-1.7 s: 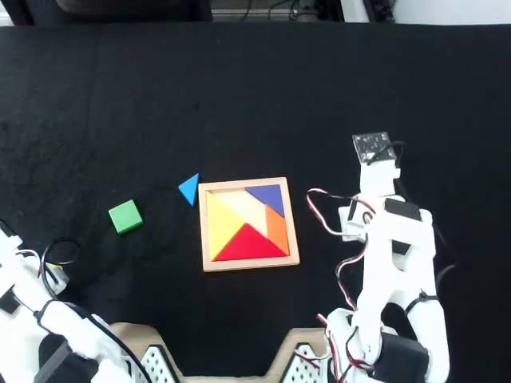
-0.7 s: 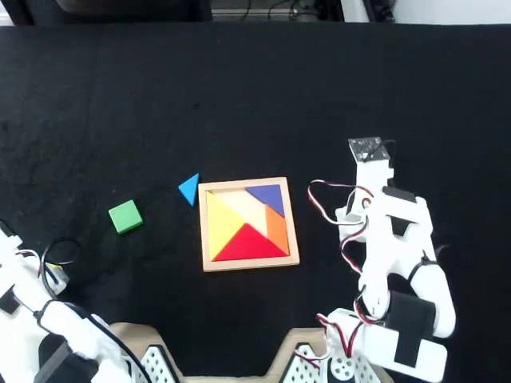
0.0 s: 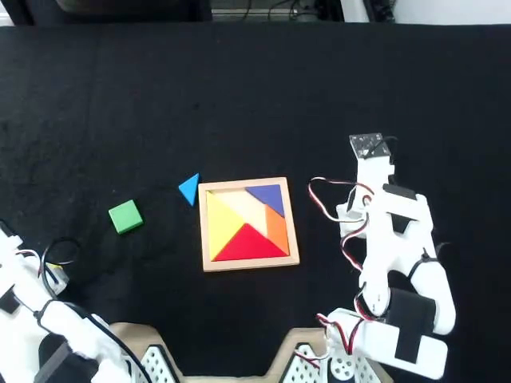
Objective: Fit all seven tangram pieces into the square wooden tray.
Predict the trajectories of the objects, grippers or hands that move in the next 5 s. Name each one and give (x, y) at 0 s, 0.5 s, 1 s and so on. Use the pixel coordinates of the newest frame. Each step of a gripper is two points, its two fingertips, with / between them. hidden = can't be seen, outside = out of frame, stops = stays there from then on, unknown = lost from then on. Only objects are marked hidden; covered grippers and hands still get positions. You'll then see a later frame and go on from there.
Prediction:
small tan triangle: hidden hidden hidden hidden (364, 231) (364, 232) (352, 229) (335, 225) (272, 216) (260, 219) (259, 220)
right gripper: (352, 235)/(381, 231) (353, 232)/(381, 227) (353, 231)/(380, 226) (354, 231)/(380, 226) (356, 231)/(376, 226) (356, 231)/(373, 227) (344, 229)/(362, 225) (326, 224)/(344, 221) (263, 215)/(281, 212) (251, 215)/(269, 215) (249, 216)/(267, 216)

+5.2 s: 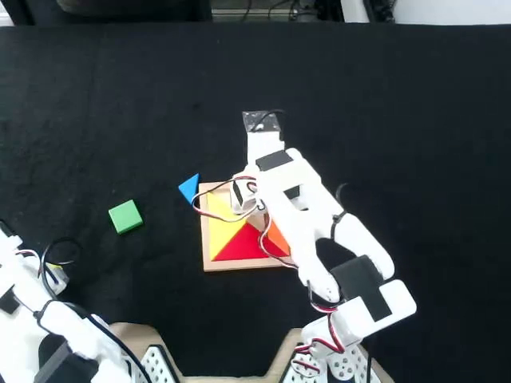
left gripper: (57, 282)/(51, 276) (57, 282)/(51, 276) (58, 282)/(51, 276) (58, 282)/(52, 275) (58, 282)/(52, 275) (58, 282)/(52, 275) (81, 244)/(67, 240) (124, 233)/(106, 217) (133, 225)/(114, 203) stops
right gripper: (248, 217)/(267, 215) (248, 204)/(268, 201) (246, 204)/(263, 198) (244, 208)/(259, 201) (247, 215)/(261, 209) (248, 215)/(261, 209) (291, 196)/(308, 195) (318, 199)/(335, 201) (323, 203)/(340, 204) stops

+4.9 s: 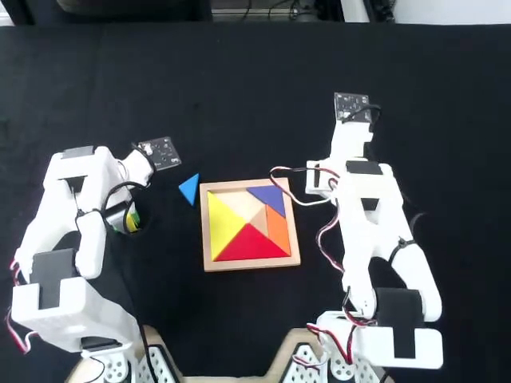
green square: (124, 216) (124, 216) (125, 217) (128, 213) (131, 207) hidden hidden (245, 206) stops
left gripper: (132, 228)/(117, 203) (130, 227)/(117, 203) (131, 228)/(118, 204) (134, 224)/(121, 200) (182, 215)/(166, 195) (249, 213)/(230, 196) (253, 214)/(233, 197) (255, 215)/(236, 197) (255, 215)/(236, 197) (257, 213)/(236, 196) (255, 209)/(236, 194)
right gripper: (322, 200)/(339, 203) (322, 200)/(339, 203) (322, 200)/(339, 203) (324, 200)/(341, 203) (338, 198)/(354, 201) (353, 195)/(370, 199) stops

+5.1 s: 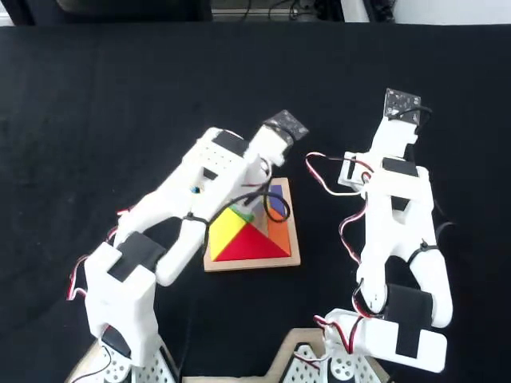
left gripper: (254, 207)/(236, 193) (250, 203)/(237, 192) (249, 202)/(238, 193) (245, 200)/(235, 192) (232, 191)/(220, 183) (219, 181)/(205, 174) (202, 177)/(188, 169) (199, 178)/(185, 170) (197, 178)/(183, 170) (188, 174)/(173, 167) (179, 171)/(164, 165)

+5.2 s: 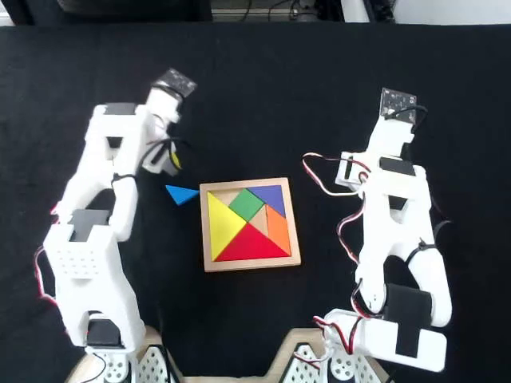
left gripper: (175, 170)/(160, 164) (178, 189)/(163, 178) (182, 208)/(165, 193) (192, 216)/(174, 198) (195, 217)/(178, 196) (195, 216)/(179, 195) (192, 211)/(182, 197) (190, 206)/(182, 195) (204, 204)/(198, 191) (223, 203)/(222, 189) (226, 203)/(225, 189)

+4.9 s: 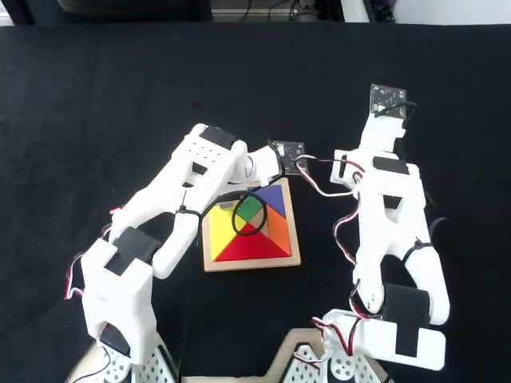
square wooden tray: (250, 224) (250, 224) (250, 224) (250, 224) (250, 224) (250, 224) (250, 224) (244, 222) (241, 221) stops
large yellow triangle: (223, 224) (223, 224) (223, 224) (223, 224) (223, 224) (223, 224) (223, 224) (218, 220) (215, 219) stops
large red triangle: (250, 246) (250, 246) (250, 246) (250, 246) (250, 246) (250, 246) (250, 246) (244, 244) (241, 243) stops
orange parallelogram: (278, 230) (278, 230) (278, 230) (278, 230) (278, 230) (278, 230) (278, 230) (273, 229) (271, 229) stops
left gripper: (226, 203)/(225, 189) (227, 207)/(225, 189) (224, 203)/(223, 187) (222, 200)/(220, 184) (148, 187)/(133, 179) (110, 235)/(94, 235) (107, 255)/(96, 256) (108, 256)/(98, 258) stops
right gripper: (344, 193)/(361, 196) (347, 193)/(363, 196) (347, 193)/(363, 196) (347, 193)/(363, 196) (346, 194)/(363, 197) (321, 218)/(337, 215) (304, 240)/(319, 233) (291, 250)/(304, 241) (287, 237)/(300, 228) (285, 218)/(299, 211) (284, 203)/(298, 198)

